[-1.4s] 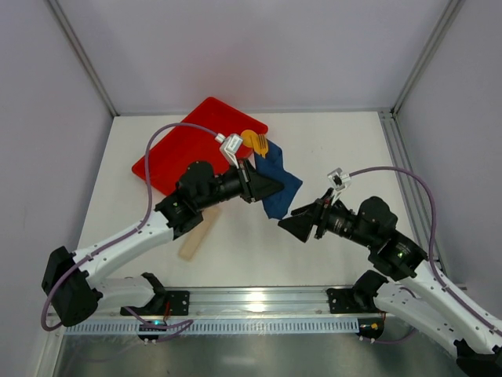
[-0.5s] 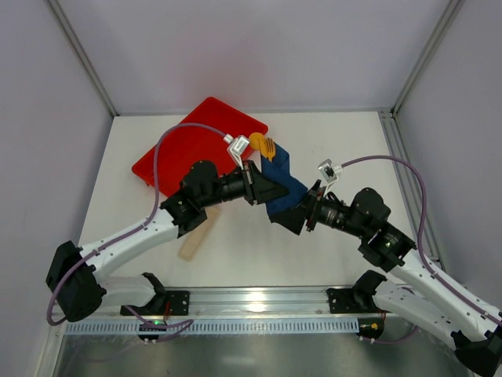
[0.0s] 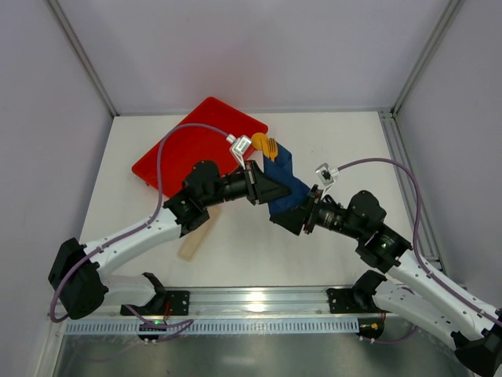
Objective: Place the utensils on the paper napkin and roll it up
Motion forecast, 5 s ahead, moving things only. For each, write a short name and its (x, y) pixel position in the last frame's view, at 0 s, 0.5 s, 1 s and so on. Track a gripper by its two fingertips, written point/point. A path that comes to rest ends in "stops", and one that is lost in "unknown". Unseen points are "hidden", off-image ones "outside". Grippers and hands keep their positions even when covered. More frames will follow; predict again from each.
blue paper napkin: (284, 181) (283, 184) (282, 187) (282, 189) (280, 191) (280, 191) (281, 190) (283, 186) (287, 187) (290, 189) (292, 190)
orange plastic fork: (277, 170) (277, 173) (278, 175) (278, 177) (279, 177) (279, 177) (280, 176) (283, 175) (285, 177) (287, 179) (289, 180)
orange plastic spoon: (270, 166) (271, 168) (271, 170) (272, 172) (273, 172) (273, 172) (274, 171) (276, 169) (279, 171) (281, 172) (283, 174)
robot's left gripper: (289, 189)/(290, 190) (290, 190)/(291, 191) (289, 192)/(290, 192) (288, 195)/(289, 195) (289, 196)/(291, 197) (289, 195)/(291, 196) (291, 195)/(292, 195) (294, 195)/(295, 195) (296, 194)/(297, 195) (298, 202)/(298, 203) (301, 204)/(301, 209)
robot's right gripper: (271, 217)/(276, 211) (275, 216)/(275, 215) (291, 220)/(296, 217) (291, 196)/(299, 193) (284, 191)/(296, 189) (282, 190)/(294, 188) (283, 190)/(293, 190) (288, 189)/(293, 189) (290, 186)/(294, 186) stops

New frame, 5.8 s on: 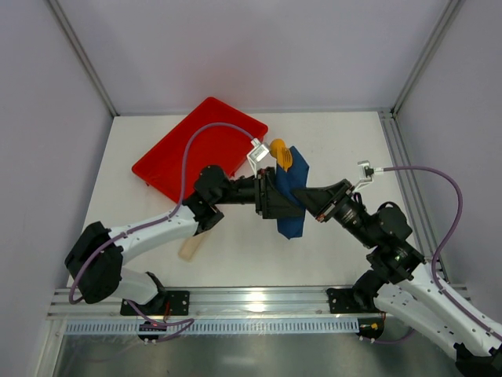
blue paper napkin: (292, 192) (291, 193) (291, 193) (293, 193) (293, 193) (293, 193) (290, 189) (283, 185) (279, 185) stops
orange plastic fork: (289, 181) (289, 184) (289, 184) (290, 185) (290, 185) (290, 185) (286, 180) (280, 176) (275, 175) stops
orange plastic spoon: (284, 174) (285, 176) (286, 175) (287, 175) (287, 175) (287, 176) (283, 173) (276, 170) (272, 170) stops
robot's left gripper: (304, 206)/(303, 212) (309, 213)/(308, 217) (308, 215)/(308, 216) (305, 214)/(306, 218) (299, 212)/(301, 216) (299, 214)/(299, 215) (296, 210)/(297, 211) (288, 201)/(289, 201) (284, 204)/(285, 204) stops
robot's right gripper: (292, 188)/(292, 188) (291, 189)/(291, 189) (291, 189)/(291, 189) (292, 189)/(292, 189) (293, 189)/(293, 189) (293, 190)/(293, 190) (294, 189)/(296, 188) (302, 179)/(308, 179) (283, 189)/(290, 188) (284, 193)/(291, 192) (283, 190)/(287, 189)

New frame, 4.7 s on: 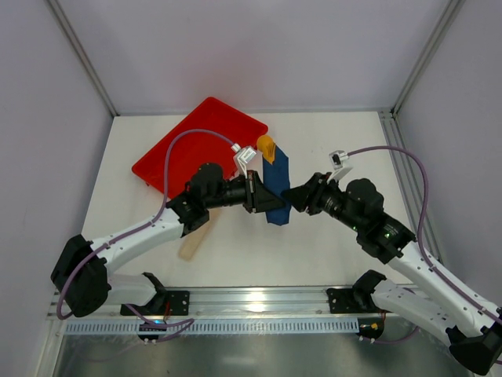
blue paper napkin: (277, 186) (278, 187) (280, 184) (280, 184) (275, 176) (254, 147) (203, 147) (193, 156) (200, 158) (206, 156) (210, 155)
orange plastic fork: (274, 175) (274, 174) (277, 174) (276, 174) (272, 167) (250, 139) (199, 141) (189, 151) (197, 153) (203, 152) (208, 150)
orange plastic spoon: (271, 169) (272, 167) (274, 167) (274, 167) (269, 163) (247, 136) (196, 139) (187, 150) (195, 152) (202, 151) (206, 149)
robot's left gripper: (284, 203)/(285, 203) (285, 202)/(286, 203) (287, 203)/(288, 204) (288, 204)/(288, 205) (277, 200)/(282, 205) (233, 201)/(247, 200) (169, 194)/(185, 183) (168, 198)/(181, 186) (181, 177)/(192, 166) (199, 154)/(207, 144) (208, 145)/(216, 137)
robot's right gripper: (283, 192)/(290, 191) (283, 190)/(287, 189) (286, 189)/(290, 188) (288, 188)/(288, 188) (282, 180)/(282, 180) (258, 149)/(259, 149) (204, 146)/(205, 146) (191, 155)/(192, 155) (202, 159)/(203, 159) (211, 154)/(211, 154) (214, 152)/(214, 152)

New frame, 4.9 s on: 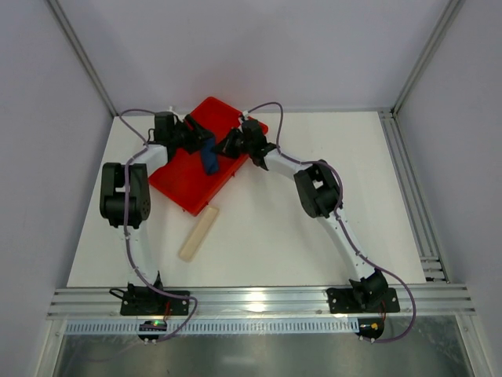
blue paper napkin: (209, 155) (216, 156) (222, 156) (223, 156) (223, 156) (224, 156) stops
orange plastic fork: (206, 150) (215, 150) (220, 149) hidden hidden hidden hidden hidden hidden hidden hidden
red plastic tray: (200, 155) (206, 156) (210, 156) (211, 156) (211, 156) (212, 157) stops
robot's left gripper: (206, 144)/(214, 136) (209, 153)/(218, 145) (213, 153)/(223, 146) (228, 146)/(236, 140) (231, 147)/(239, 141) (232, 150)/(240, 144) stops
robot's right gripper: (212, 152)/(212, 152) (222, 153)/(222, 153) (227, 158)/(227, 159) (227, 158)/(228, 158) (228, 157)/(231, 158) (231, 156)/(235, 158) (232, 157)/(236, 158) (232, 155)/(237, 157) (234, 151)/(234, 151) (234, 156)/(234, 156) (235, 156)/(235, 156)

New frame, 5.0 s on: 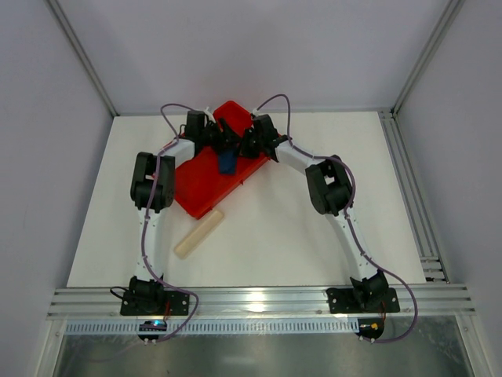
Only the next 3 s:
robot's left gripper: (235, 148)/(243, 141) (235, 146)/(243, 139) (224, 124)/(235, 117) (216, 128)/(229, 121) (207, 141)/(227, 132) (200, 172)/(220, 168) (195, 183)/(213, 181)
robot's right gripper: (235, 156)/(235, 156) (235, 156)/(235, 156) (235, 155)/(235, 155) (237, 149)/(238, 149) (244, 138)/(265, 143) (294, 166)/(320, 169) (304, 179)/(329, 181)

